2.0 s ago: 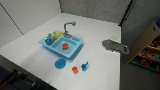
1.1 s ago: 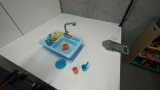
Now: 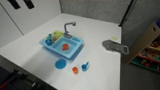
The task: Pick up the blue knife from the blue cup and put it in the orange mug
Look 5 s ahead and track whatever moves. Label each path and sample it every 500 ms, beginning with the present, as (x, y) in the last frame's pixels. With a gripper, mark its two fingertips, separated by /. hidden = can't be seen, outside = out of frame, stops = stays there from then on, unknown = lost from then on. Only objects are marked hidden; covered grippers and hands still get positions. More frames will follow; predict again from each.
gripper: (31, 8)/(18, 9) (50, 23)/(38, 20) (62, 35)/(52, 30) (69, 45)/(61, 39) (71, 50)/(64, 43) (71, 53)/(64, 46) (77, 60)/(71, 52) (85, 64)/(79, 56) (89, 67)/(83, 59) (90, 69)/(85, 61) (91, 70)/(86, 62)

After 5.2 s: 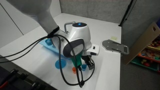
blue toy knife: (86, 65) (85, 63) (84, 61) (83, 59) (79, 52) (75, 45) (73, 43) (71, 41) (68, 38) (66, 37) (67, 40)
gripper: (91, 69)/(86, 63) (89, 65)/(88, 64) (89, 62)/(88, 60) (88, 57)/(87, 55) (84, 46)/(82, 45) (77, 39)/(76, 38) (78, 40)/(77, 39) (75, 38)/(73, 37) (71, 34)/(70, 33) (69, 32)/(68, 32) (70, 35)/(69, 35)

